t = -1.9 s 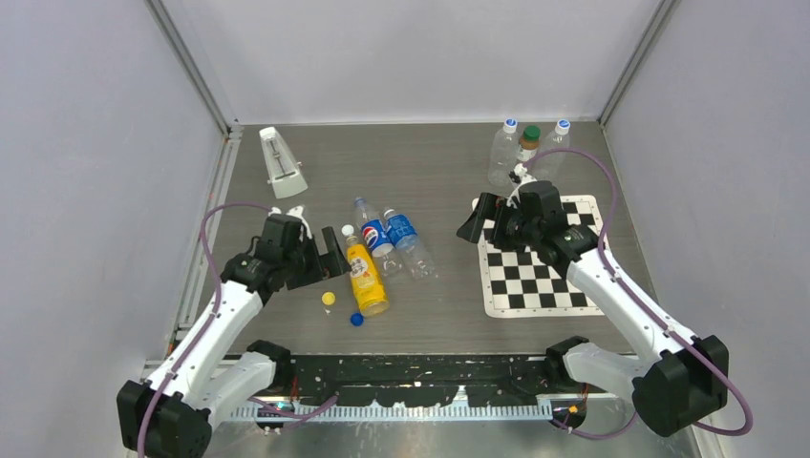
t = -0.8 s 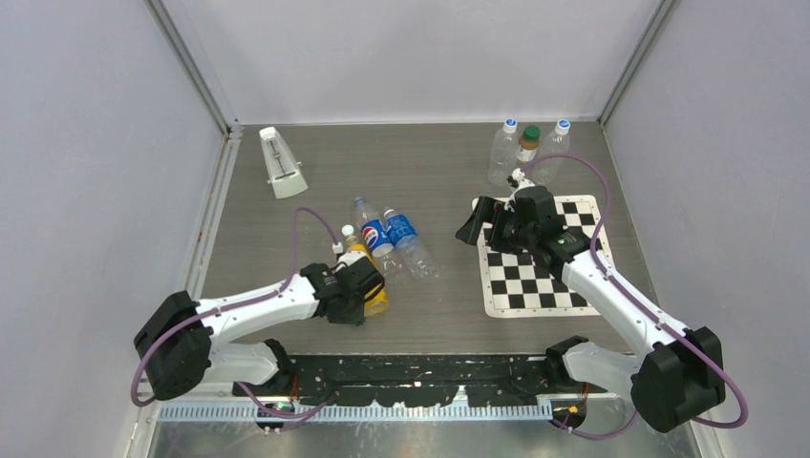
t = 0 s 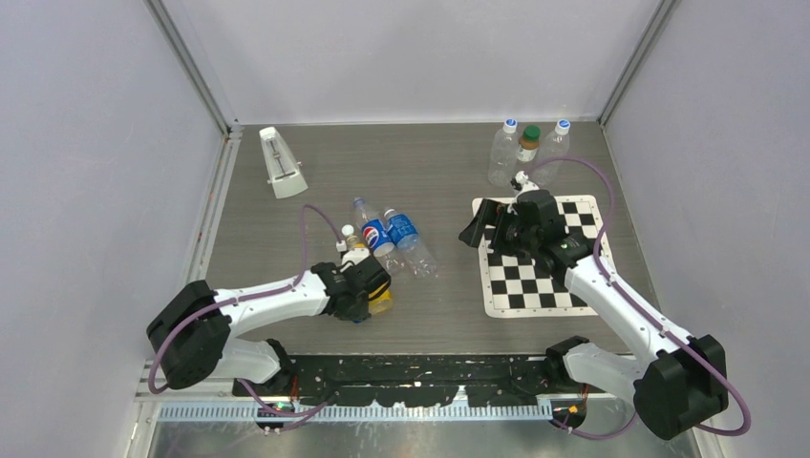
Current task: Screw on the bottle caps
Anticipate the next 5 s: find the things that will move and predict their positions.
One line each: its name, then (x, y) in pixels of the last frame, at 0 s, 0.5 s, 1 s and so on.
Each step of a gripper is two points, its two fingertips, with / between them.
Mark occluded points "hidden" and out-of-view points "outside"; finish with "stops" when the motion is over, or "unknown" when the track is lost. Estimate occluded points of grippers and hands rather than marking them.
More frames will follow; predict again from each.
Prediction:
blue bottle cap: hidden hidden (352, 316) (352, 316) (357, 313) (359, 289) (379, 254) (399, 213) (406, 199) (414, 195) (418, 194)
robot's left gripper: (353, 314)/(359, 314) (350, 314)/(353, 313) (348, 310)/(354, 309) (340, 315)/(346, 314) (351, 310)/(352, 310) (350, 294)/(351, 294) (377, 254)/(378, 254) (393, 210)/(393, 209) (404, 204)/(404, 203) (408, 197)/(409, 196) (420, 198)/(420, 198)
robot's right gripper: (462, 236)/(492, 244) (461, 236)/(491, 243) (458, 237)/(488, 243) (457, 237)/(487, 244) (455, 237)/(484, 243) (440, 228)/(463, 231) (424, 209)/(428, 205) (417, 201)/(409, 196) (416, 199)/(408, 193) stops

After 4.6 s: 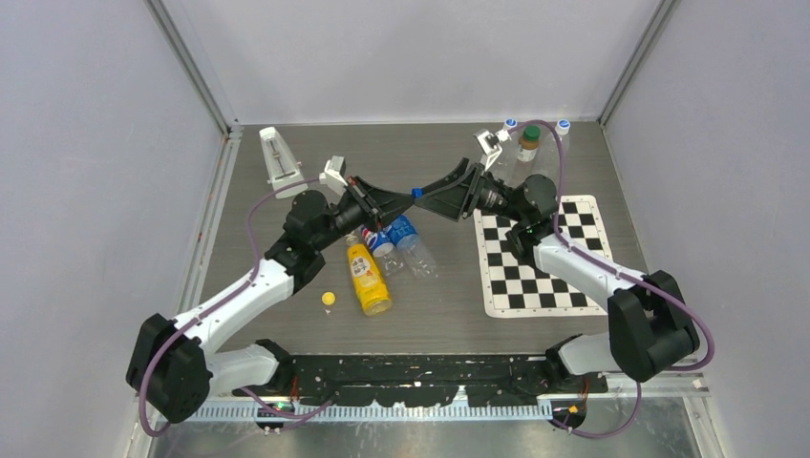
blue bottle cap: (416, 194) (418, 194) (420, 195) hidden hidden (460, 270) stops
clear Pepsi bottle: (376, 237) (376, 237) (376, 237) (376, 237) (376, 237) (376, 237) (376, 237) (375, 236) (372, 234) (370, 232) (362, 194)
robot's left gripper: (415, 198)/(415, 197) (420, 198)/(420, 197) (421, 200)/(421, 197) (390, 237)/(405, 218) (333, 258)/(368, 246) (329, 260)/(366, 249) (339, 241)/(374, 231) (348, 233)/(376, 224) (354, 233)/(376, 224) (355, 226)/(371, 219) (352, 187)/(369, 187)
robot's right gripper: (416, 200)/(415, 192) (417, 197)/(415, 192) (417, 196)/(416, 192) (430, 206)/(436, 203) (449, 256)/(461, 254) (458, 271)/(470, 268) (452, 271)/(478, 265) (453, 265)/(482, 259) (455, 265)/(484, 259) (455, 261)/(486, 256) (451, 243)/(482, 237)

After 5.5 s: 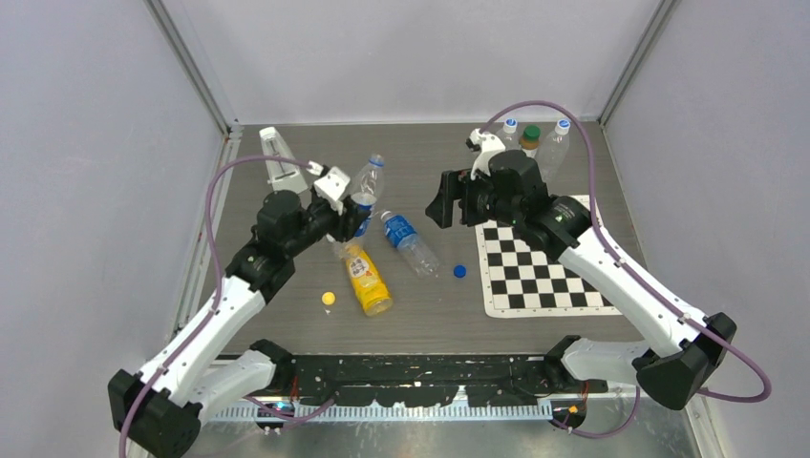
clear Pepsi bottle: (359, 205) (368, 223) (372, 229) (377, 235) (382, 242) (383, 244) (382, 242) (370, 237) (362, 242) (362, 245) (364, 248)
robot's left gripper: (355, 199)/(369, 210) (367, 214)/(377, 229) (372, 217)/(382, 233) (371, 212)/(392, 244) (377, 212)/(400, 244) (388, 221)/(403, 242) (387, 226)/(398, 242) (375, 221)/(387, 239) (369, 226)/(380, 246) (372, 229)/(381, 249) (376, 232)/(385, 253)
robot's right gripper: (428, 211)/(460, 203) (396, 193)/(421, 191) (390, 191)/(399, 191) (392, 193)/(402, 194) (395, 200)/(405, 200) (394, 203)/(404, 202) (401, 206)/(425, 202) (443, 210)/(482, 207) (453, 258)/(489, 253) (456, 274)/(482, 270) (458, 276)/(473, 273)

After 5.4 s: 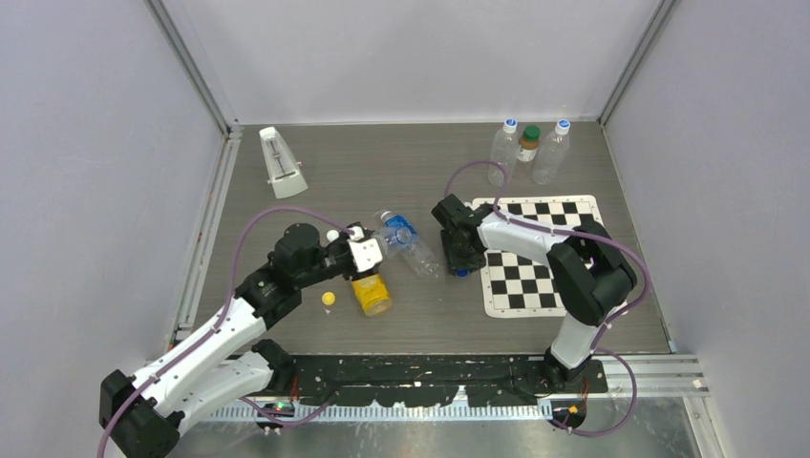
clear Pepsi bottle: (366, 251) (366, 251) (367, 252) (368, 254) (369, 255) (370, 257) (370, 257) (371, 259) (374, 262) (377, 265) (380, 268)
robot's left gripper: (378, 234)/(386, 255) (379, 235)/(387, 256) (380, 236)/(388, 257) (382, 237)/(389, 259) (383, 240)/(390, 261) (384, 241)/(391, 262) (385, 242)/(391, 264) (386, 244)/(392, 265) (388, 251)/(393, 273) (390, 258)/(394, 280) (394, 261)/(397, 283)
robot's right gripper: (456, 272)/(471, 270) (457, 270)/(470, 268) (458, 269)/(469, 267) (456, 268)/(468, 266) (457, 276)/(468, 274) (453, 275)/(468, 274) (456, 274)/(467, 274) (457, 274)/(468, 273) (447, 236)/(458, 232) (438, 253)/(443, 246) (433, 263)/(436, 255)

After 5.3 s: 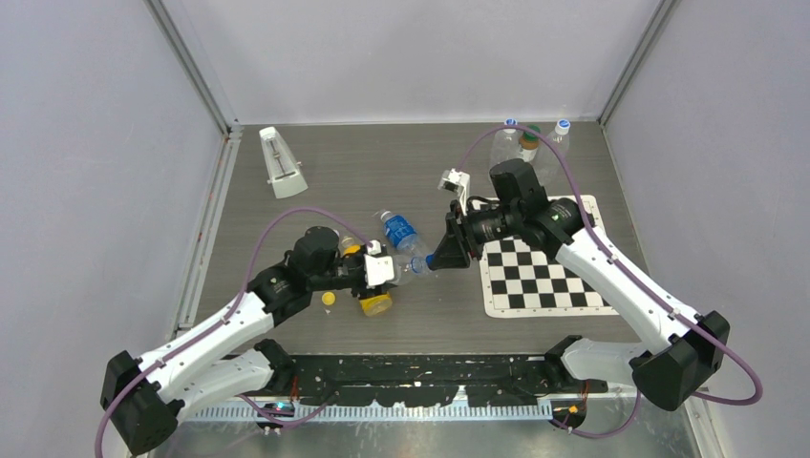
blue bottle cap: (430, 262) (426, 262) (422, 263) (419, 264) (417, 265) (415, 261) (410, 248) (412, 245) (414, 241) (416, 229) (416, 221)
clear Pepsi bottle: (382, 269) (379, 272) (376, 276) (374, 280) (372, 285) (370, 285) (370, 277) (370, 275) (372, 269) (374, 260) (377, 253)
robot's left gripper: (394, 261)/(397, 284) (395, 261)/(399, 283) (395, 264)/(399, 286) (393, 269)/(397, 290) (393, 274)/(397, 294) (389, 273)/(394, 293) (385, 259)/(393, 278) (384, 258)/(392, 278) (385, 251)/(394, 270) (387, 233)/(398, 251) (386, 220)/(399, 237)
robot's right gripper: (430, 265)/(433, 257) (426, 265)/(429, 257) (423, 265)/(426, 257) (422, 266)/(425, 257) (421, 267)/(424, 259) (416, 264)/(420, 257) (410, 248)/(416, 244) (409, 249)/(416, 247) (410, 243)/(418, 244) (412, 226)/(421, 229) (413, 213)/(421, 219)

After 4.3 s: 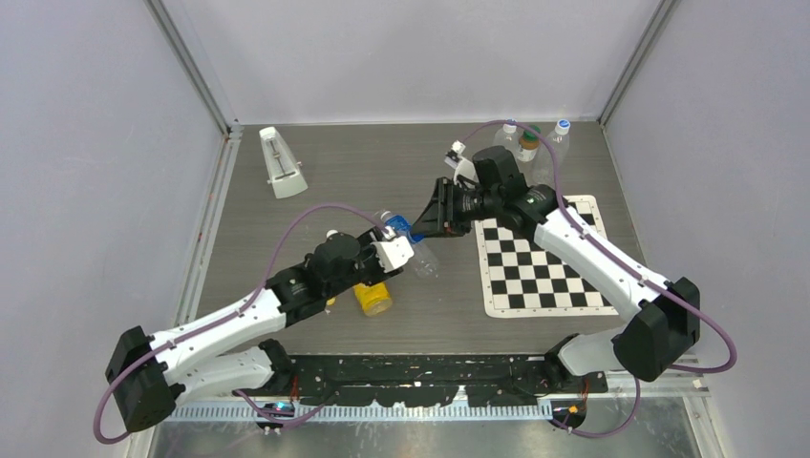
blue bottle cap: (416, 233) (416, 222) (414, 220) (421, 228) (443, 244) (456, 273) (457, 286) (457, 292) hidden hidden hidden
clear Pepsi bottle: (372, 263) (377, 254) (376, 252) (376, 251) (367, 250) (358, 256) (358, 257) (356, 257) (357, 251) stops
robot's left gripper: (385, 239)/(395, 258) (386, 224)/(399, 241) (384, 221)/(395, 239) (384, 232)/(393, 252) (364, 233)/(373, 252) (368, 245)/(376, 264) (372, 247)/(380, 266) (369, 239)/(378, 258) stops
robot's right gripper: (410, 233)/(419, 236) (413, 216)/(421, 221) (410, 216)/(418, 220) (417, 222)/(425, 225) (441, 230)/(449, 232) (453, 280)/(464, 278) (452, 293)/(463, 290) (453, 289)/(474, 285) (451, 285)/(470, 283) stops

